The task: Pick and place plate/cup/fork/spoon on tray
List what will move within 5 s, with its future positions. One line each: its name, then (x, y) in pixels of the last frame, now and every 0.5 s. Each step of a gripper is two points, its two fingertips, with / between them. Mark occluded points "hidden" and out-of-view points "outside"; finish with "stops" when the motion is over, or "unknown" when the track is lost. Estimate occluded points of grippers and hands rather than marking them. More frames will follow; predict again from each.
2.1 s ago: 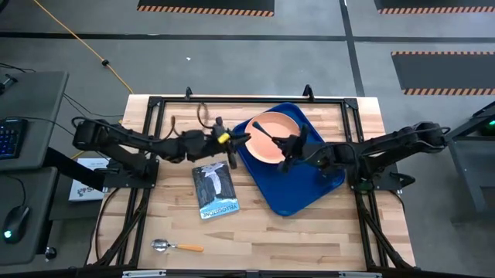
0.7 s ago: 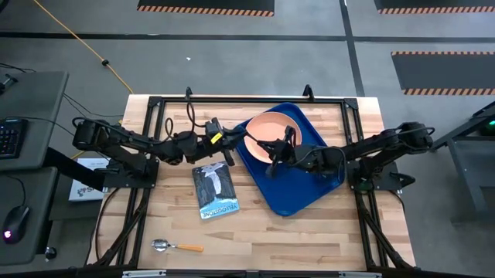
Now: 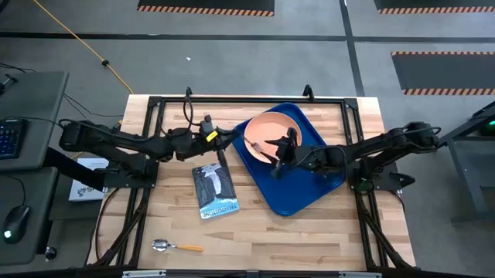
teal fork: (250, 143) (257, 162) (262, 156) (268, 150) (272, 146) (288, 132) (285, 132) (283, 133) (281, 132) (272, 127) (269, 131)
left gripper: (241, 132)/(241, 135) (255, 154)/(255, 158) (254, 151)/(255, 155) (252, 147)/(254, 153) (252, 139)/(255, 148) (254, 137)/(255, 147) (269, 139)/(271, 148) (269, 136)/(271, 144) (271, 138)/(271, 142) (261, 132)/(261, 134) (254, 134)/(254, 136)
right gripper: (265, 141)/(261, 152) (263, 156)/(262, 158) (267, 154)/(266, 157) (271, 153)/(271, 155) (271, 151)/(271, 154) (280, 131)/(280, 134) (276, 132)/(276, 134) (275, 132)/(275, 134) (271, 133)/(271, 136) (276, 129)/(273, 137) (283, 131)/(279, 142)

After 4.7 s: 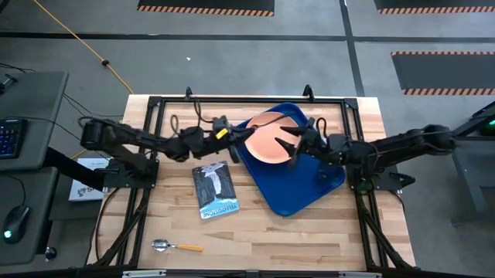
teal fork: (268, 124) (269, 136) (271, 149) (272, 156) (272, 156) (276, 154) (287, 152) (295, 152) (293, 161) (292, 169) (291, 171)
peach plate: (272, 137) (272, 137) (272, 137) (272, 137) (272, 137) (272, 137) (272, 137) (272, 139) (273, 145) (274, 151) (273, 151)
left gripper: (255, 128)/(255, 130) (254, 138)/(254, 140) (253, 147)/(253, 150) (254, 153)/(254, 155) (254, 153)/(254, 156) (253, 150)/(253, 154) (251, 145)/(252, 150) (249, 140)/(250, 146) (246, 135)/(247, 140) (244, 130)/(245, 134) (244, 120)/(245, 123)
right gripper: (280, 127)/(275, 137) (285, 134)/(281, 145) (291, 141)/(288, 154) (291, 148)/(289, 158) (290, 154)/(289, 158) (292, 152)/(292, 155) (300, 147)/(300, 150) (306, 145)/(306, 148) (304, 153)/(304, 156) (302, 161)/(303, 164) (302, 163)/(302, 166)

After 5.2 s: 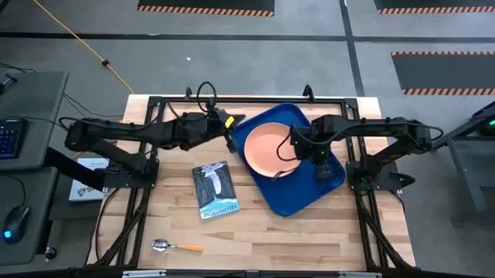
peach plate: (273, 150) (272, 141) (272, 141) (272, 141) (272, 141) stops
left gripper: (245, 115)/(245, 117) (242, 110)/(242, 112) (245, 119)/(245, 121) (248, 125)/(248, 127) (248, 131)/(248, 134) (248, 131)/(248, 134) (248, 131)/(248, 134) (244, 128)/(244, 130) (230, 131)/(230, 135) (226, 158)/(226, 165) (217, 213)/(213, 222)
right gripper: (302, 163)/(302, 166) (301, 160)/(302, 163) (304, 161)/(304, 165) (304, 162)/(304, 165) (301, 164)/(302, 167) (299, 162)/(300, 165) (298, 159)/(299, 165) (297, 142)/(296, 149) (291, 129)/(290, 137) (286, 131)/(285, 139) (287, 129)/(286, 136)

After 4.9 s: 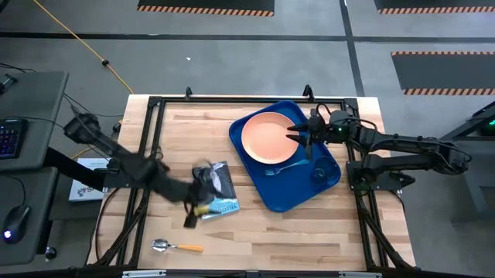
spoon with orange handle: (177, 246) hidden hidden (177, 246) (178, 245) (183, 236) (205, 198) (226, 160) (244, 151) (257, 149) (259, 151)
left gripper: (224, 205)/(221, 213) (186, 246)/(183, 259) (180, 243)/(178, 256) (176, 243)/(174, 252) (176, 243)/(176, 247) (181, 234)/(181, 238) (203, 197)/(203, 200) (225, 160)/(226, 163) (241, 151)/(243, 154) (254, 149)/(256, 153) (256, 151)/(258, 154)
right gripper: (287, 128)/(285, 136) (288, 130)/(287, 138) (288, 130)/(287, 138) (288, 130)/(287, 138) (288, 130)/(287, 138) (286, 131)/(285, 139) (277, 133)/(275, 142) (269, 135)/(266, 145) (265, 139)/(262, 152) (264, 144)/(260, 158) (265, 145)/(260, 159)

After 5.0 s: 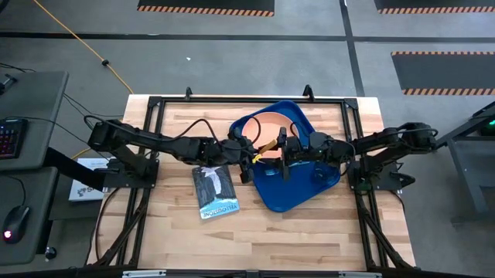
spoon with orange handle: (259, 151) (260, 152) (261, 149) (282, 160) (279, 168) (277, 175) (277, 176) (277, 176) (279, 178) (282, 178) hidden
left gripper: (256, 151)/(258, 154) (257, 150)/(259, 156) (254, 147)/(258, 155) (239, 152)/(242, 161) (236, 156)/(238, 166) (234, 160)/(234, 170) stops
right gripper: (265, 145)/(260, 159) (263, 148)/(261, 156) (263, 149)/(262, 152) (280, 161)/(279, 164) (278, 167)/(277, 170) (277, 173)/(276, 176) (278, 174)/(277, 177) (284, 165)/(281, 175) (289, 164)/(292, 173) (279, 156)/(276, 177) (267, 157)/(262, 184)

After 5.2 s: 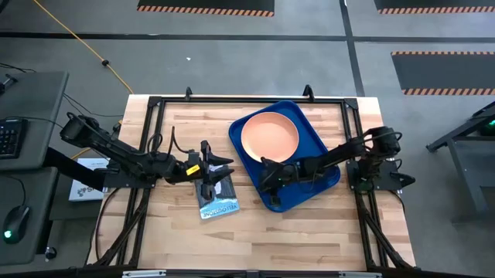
left gripper: (234, 160)/(234, 170) (234, 161)/(234, 170) (234, 162)/(234, 171) (233, 162)/(234, 171) (233, 161)/(233, 171) (232, 160)/(233, 170) (220, 152)/(220, 158) (205, 141)/(205, 143) (198, 145)/(198, 147) (195, 152)/(195, 153) (195, 153)/(195, 154)
right gripper: (261, 159)/(258, 188) (263, 158)/(258, 188) (267, 153)/(264, 182) (268, 152)/(267, 180) (268, 152)/(267, 179) (268, 152)/(267, 179) (278, 150)/(277, 167) (291, 148)/(291, 153) (307, 143)/(307, 145) (314, 148)/(314, 151) (314, 155)/(314, 157)

